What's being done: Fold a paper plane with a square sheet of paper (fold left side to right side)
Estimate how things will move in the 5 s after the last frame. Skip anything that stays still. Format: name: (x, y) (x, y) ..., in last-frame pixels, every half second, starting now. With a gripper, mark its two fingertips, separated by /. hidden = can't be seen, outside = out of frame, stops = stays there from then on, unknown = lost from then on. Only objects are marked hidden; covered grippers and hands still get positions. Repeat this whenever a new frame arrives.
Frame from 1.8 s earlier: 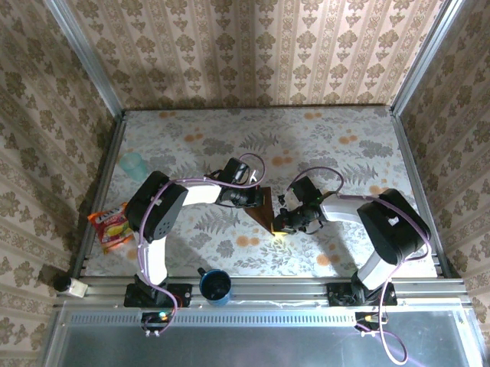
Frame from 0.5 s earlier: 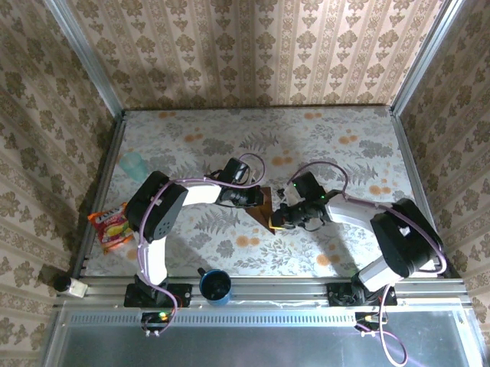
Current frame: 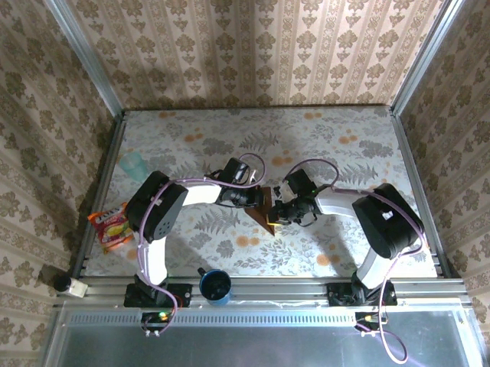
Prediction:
robot's left gripper: (263, 202)/(263, 202) (263, 202)/(263, 202) (262, 199)/(263, 199) (269, 208)/(269, 208) (267, 210)/(267, 210) (263, 206)/(263, 206) (251, 190)/(251, 190) (241, 181)/(241, 181) (261, 197)/(261, 197) (262, 203)/(262, 203) (262, 203)/(262, 203)

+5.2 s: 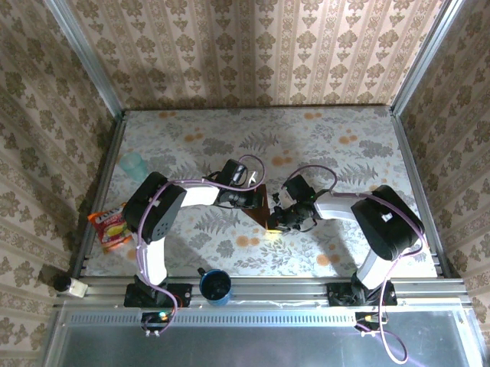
brown folded paper: (256, 204) (256, 204) (256, 204) (256, 204) (256, 204) (256, 204) (256, 203) (256, 203) (256, 203) (256, 202) (258, 193)
robot's left gripper: (262, 203)/(262, 203) (262, 203)/(262, 203) (262, 203)/(262, 203) (262, 204)/(262, 204) (262, 203)/(262, 203) (262, 203)/(262, 203) (262, 203)/(262, 203) (260, 190)/(267, 189) (234, 189)/(243, 190) (223, 184)/(234, 184) (209, 175)/(224, 178)
robot's right gripper: (268, 229)/(268, 229) (269, 230)/(269, 230) (267, 224)/(268, 224) (262, 218)/(262, 218) (263, 218)/(263, 218) (270, 226)/(270, 226) (274, 232)/(274, 232) (275, 217)/(280, 218) (267, 207)/(273, 207) (266, 208)/(267, 208) (267, 198)/(267, 198)

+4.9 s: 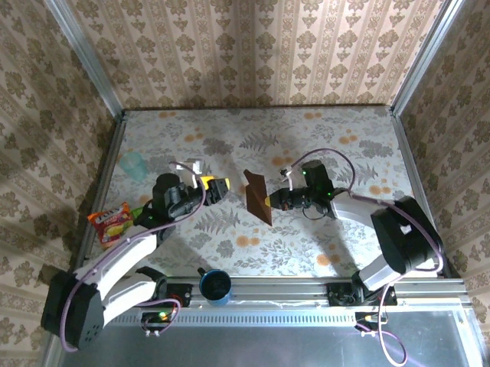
brown folded paper: (258, 197) (257, 180) (249, 181) (248, 181) (250, 178) (256, 177) (256, 180) (260, 182) (274, 181) (292, 185) (303, 187)
robot's left gripper: (213, 178)/(227, 180) (213, 166)/(223, 171) (241, 169)/(246, 175) (247, 171)/(248, 172) (247, 170)/(247, 170) (253, 169)/(253, 169) (255, 169)/(256, 169) (244, 165)/(249, 170) (200, 156)/(223, 171) (202, 164)/(224, 185) (209, 182)/(227, 203)
robot's right gripper: (266, 200)/(267, 200) (267, 187)/(268, 186) (260, 191)/(260, 191) (259, 193)/(259, 193) (266, 191)/(270, 185) (262, 197)/(268, 191) (263, 187)/(264, 185) (267, 189)/(267, 189) (277, 183)/(278, 183) (297, 192)/(298, 192) (306, 192)/(306, 191)

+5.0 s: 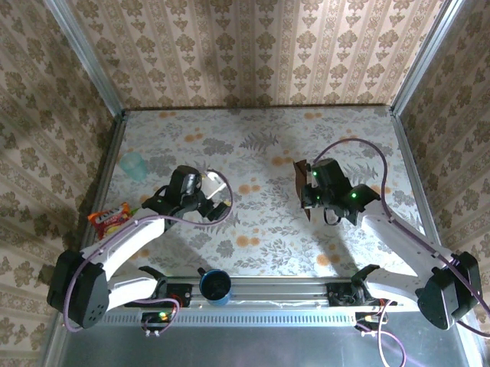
brown folded paper: (303, 187) (316, 187) (305, 183) (289, 183) (283, 190) (283, 192) (283, 192) (283, 192) (283, 192) (277, 192) (256, 187)
robot's left gripper: (209, 182)/(227, 203) (209, 183)/(227, 204) (197, 178)/(218, 196) (180, 174)/(205, 186) (180, 174)/(205, 185) (182, 174)/(207, 186) (204, 166)/(223, 169) (256, 189)/(270, 186) (268, 181)/(278, 177) (272, 176)/(272, 176) (246, 166)/(246, 166)
robot's right gripper: (306, 191)/(306, 191) (318, 188)/(318, 188) (304, 181)/(305, 180) (284, 182)/(285, 182) (273, 196)/(281, 191) (274, 194)/(288, 191) (289, 193)/(303, 193) (300, 185)/(313, 188) (302, 188)/(315, 192) (298, 187)/(310, 191) (281, 178)/(295, 183)

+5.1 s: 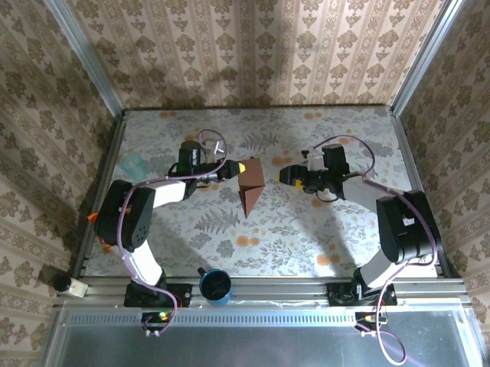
brown folded paper: (251, 185) (253, 187) (254, 191) (255, 194) (256, 199) (262, 194) (262, 194) (262, 194) (263, 195) stops
robot's left gripper: (245, 168)/(245, 168) (247, 170)/(247, 170) (247, 173)/(247, 173) (246, 177)/(246, 177) (234, 184)/(242, 183) (250, 197)/(262, 207) (257, 199)/(270, 212) (255, 202)/(263, 212) (257, 206)/(259, 208) (259, 208)/(259, 208) (263, 210)/(263, 210)
robot's right gripper: (277, 178)/(290, 182) (257, 180)/(268, 183) (257, 177)/(262, 179) (260, 174)/(261, 175) (266, 181)/(267, 181) (273, 177)/(274, 178) (274, 179)/(274, 179) (273, 179)/(274, 179) (273, 180)/(273, 180) (274, 179)/(278, 182) (299, 170)/(306, 177)

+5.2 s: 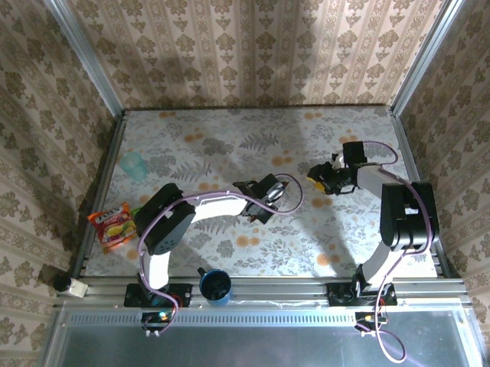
brown folded paper: (267, 196) (266, 193) (266, 190) (272, 187) stops
robot's left gripper: (264, 209)/(264, 210) (263, 203)/(263, 203) (265, 200)/(265, 200) (270, 197)/(270, 197) (271, 198)/(271, 198) (272, 198)/(272, 198) (272, 198)/(272, 198) (273, 197)/(273, 197) (273, 197)/(273, 197) (269, 199)/(274, 196) (265, 191)/(271, 187)
robot's right gripper: (308, 178)/(315, 185) (306, 185)/(314, 192) (287, 186)/(295, 191) (280, 182)/(288, 187) (280, 178)/(287, 184) (278, 178)/(285, 184) (275, 177)/(281, 181) stops

